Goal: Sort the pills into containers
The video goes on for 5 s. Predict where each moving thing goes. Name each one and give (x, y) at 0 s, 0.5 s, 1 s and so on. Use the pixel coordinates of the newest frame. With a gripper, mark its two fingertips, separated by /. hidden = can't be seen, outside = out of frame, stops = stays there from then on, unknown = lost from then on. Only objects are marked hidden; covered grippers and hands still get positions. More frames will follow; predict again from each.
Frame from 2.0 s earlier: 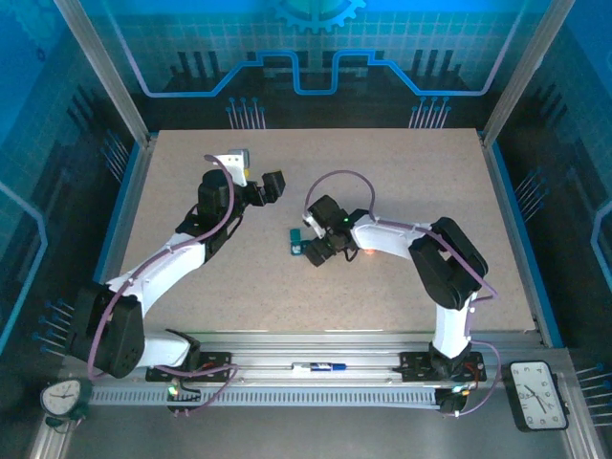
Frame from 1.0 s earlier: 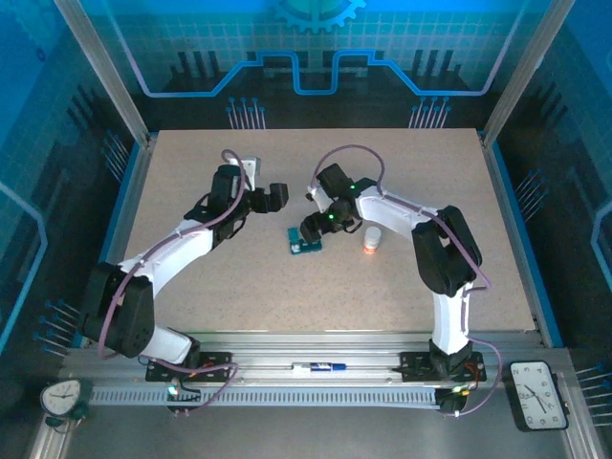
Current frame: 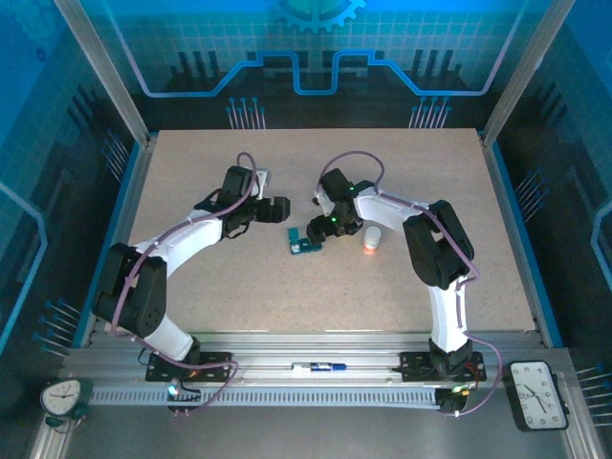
robot's left gripper: (259, 205)/(285, 207) (281, 209)/(281, 209) (293, 225)/(293, 225) (296, 230)/(296, 230) (298, 240)/(298, 241) (299, 243)/(299, 243) (299, 247)/(299, 247) (299, 247)/(299, 247) (299, 247)/(300, 247) (295, 249)/(296, 249) (296, 250)/(296, 250)

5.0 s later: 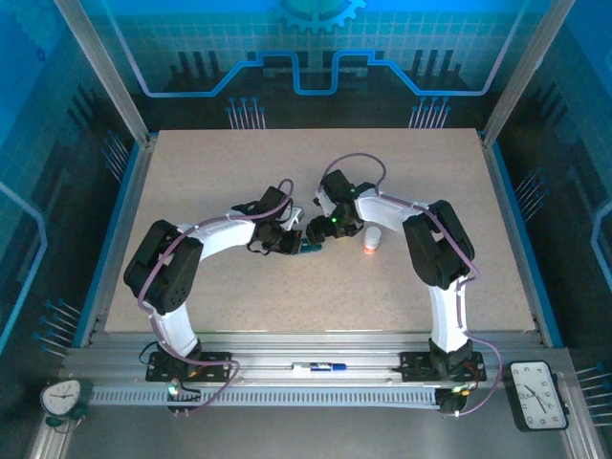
robot's left gripper: (296, 250)/(296, 250) (296, 250)/(297, 250) (296, 250)/(297, 250) (295, 251)/(295, 251) (294, 253)/(294, 253) (295, 252)/(295, 252) (285, 217)/(291, 218) (226, 177)/(262, 182) (196, 182)/(233, 184) (176, 205)/(213, 203) (197, 220)/(229, 220)
robot's right gripper: (314, 241)/(335, 235) (314, 241)/(335, 235) (314, 241)/(335, 235) (312, 240)/(333, 234) (312, 240)/(333, 235) (312, 240)/(333, 234) (313, 232)/(334, 228) (340, 177)/(366, 177) (398, 182)/(431, 188) (420, 214)/(453, 222) (416, 216)/(449, 221)

